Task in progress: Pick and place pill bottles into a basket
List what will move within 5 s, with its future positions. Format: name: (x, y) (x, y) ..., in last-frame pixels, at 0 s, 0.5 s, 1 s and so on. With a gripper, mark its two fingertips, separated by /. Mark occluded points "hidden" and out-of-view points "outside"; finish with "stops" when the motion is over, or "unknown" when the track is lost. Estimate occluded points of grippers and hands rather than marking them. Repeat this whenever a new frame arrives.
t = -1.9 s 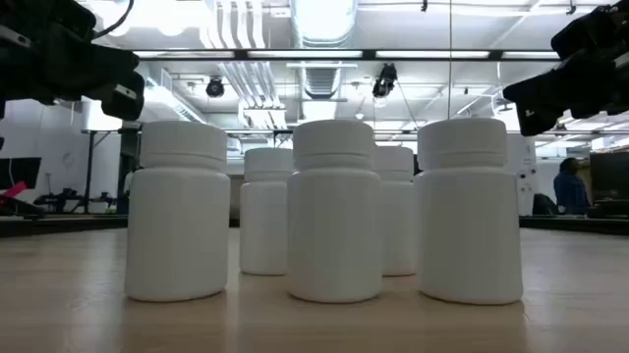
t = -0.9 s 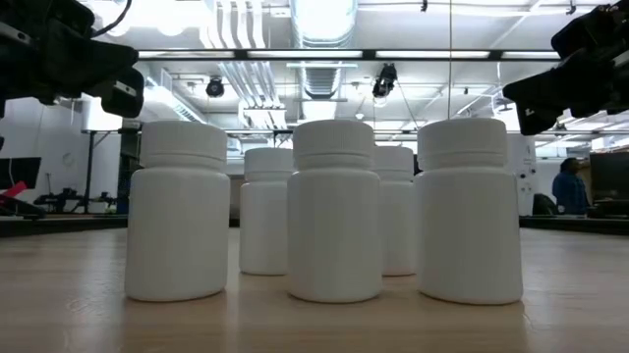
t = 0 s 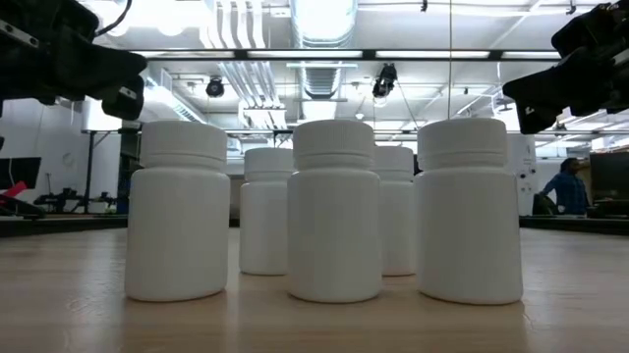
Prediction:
robot's left gripper: (144, 70)/(144, 70) (159, 83)/(159, 83) (145, 79)/(145, 79) (155, 24)/(155, 24) outside outside (230, 1)/outside outside (268, 11)/outside (290, 43)/(270, 12) (303, 34)/(270, 3)

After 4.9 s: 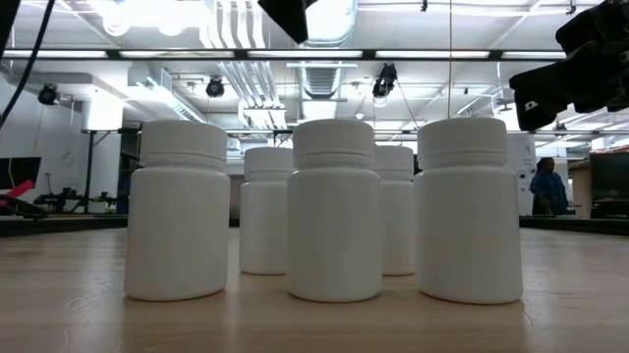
robot's left gripper: (301, 37)/(268, 3) (321, 44)/(289, 19) (327, 102)/(296, 87) (352, 99)/(321, 77) (354, 153)/(322, 143) (354, 167)/(324, 164) (356, 173)/(326, 172) (356, 173)/(328, 171) (350, 193)/(321, 195) (356, 185)/(332, 184) (354, 176)/(340, 175)

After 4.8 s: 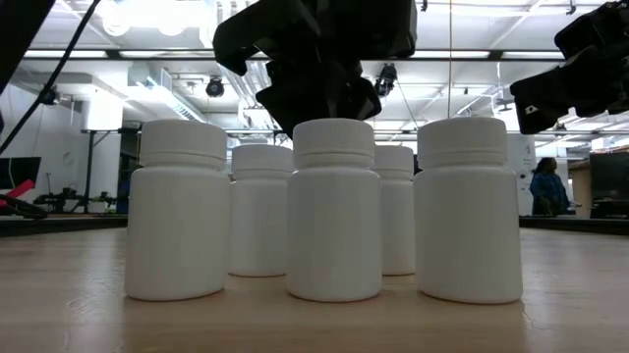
white pill bottle: hidden hidden (334, 72) (331, 125) hidden hidden hidden hidden hidden hidden hidden
robot's left gripper: (352, 184)/(338, 184) (352, 98)/(339, 92) (340, 61)/(333, 59) (330, 117)/(324, 117) (328, 150)/(322, 151) (325, 173)/(319, 175) (325, 182)/(319, 184) (315, 191)/(310, 194) (319, 189)/(313, 193) (319, 188)/(312, 193) (326, 154)/(320, 157)

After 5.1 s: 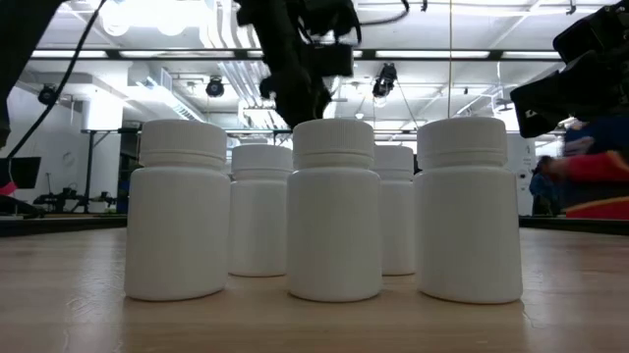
robot's left gripper: (324, 142)/(318, 144) (311, 10)/(310, 9) outside outside outside outside (70, 9)/(70, 9) (73, 27)/(73, 27) (44, 26)/(44, 26) (92, 50)/(92, 50) (124, 69)/(124, 69)

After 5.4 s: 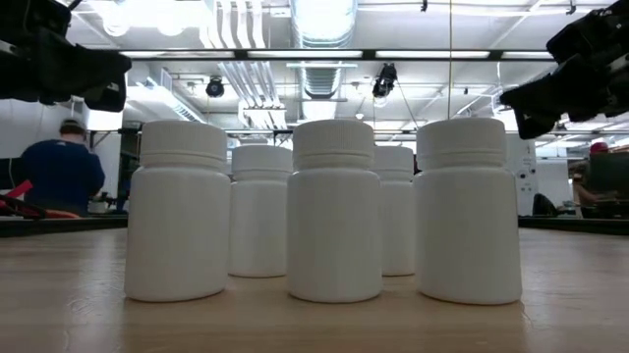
robot's left gripper: (125, 72)/(125, 72) (127, 90)/(127, 90) (128, 89)/(128, 89) (128, 89)/(128, 89) (128, 89)/(128, 89) (128, 89)/(128, 89) (128, 89)/(128, 89) (128, 90)/(128, 90) (128, 91)/(128, 91) stops
robot's right gripper: (500, 96)/(500, 96) (482, 54)/(482, 54) (422, 53)/(422, 53) (387, 4)/(384, 9) (388, 12)/(369, 46) (393, 29)/(375, 68) (400, 86)/(380, 119) (391, 84)/(372, 117) (390, 69)/(366, 114) (406, 84)/(383, 124) (406, 129)/(386, 155)

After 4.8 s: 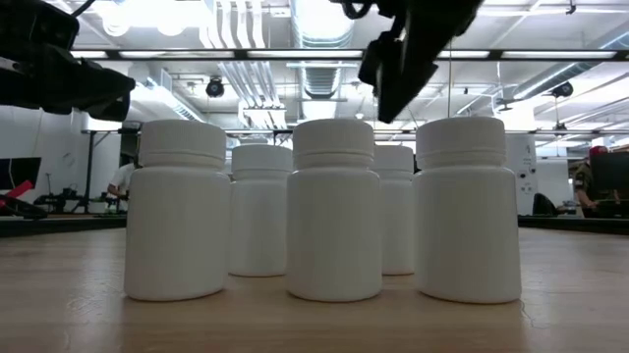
white pill bottle: (386, 211) (382, 210) (382, 210) (382, 210) (382, 210) (382, 210) (382, 210) (376, 193) (364, 166) (353, 139) (331, 40)
robot's right gripper: (405, 89)/(383, 126) (399, 137)/(378, 161) (398, 137)/(378, 161) (401, 128)/(380, 156) (382, 85)/(363, 118) (382, 106)/(362, 134) (386, 139)/(364, 161) (394, 183)/(370, 197) (383, 178)/(369, 187) (365, 136)/(354, 145) (338, 23)/(334, 34)

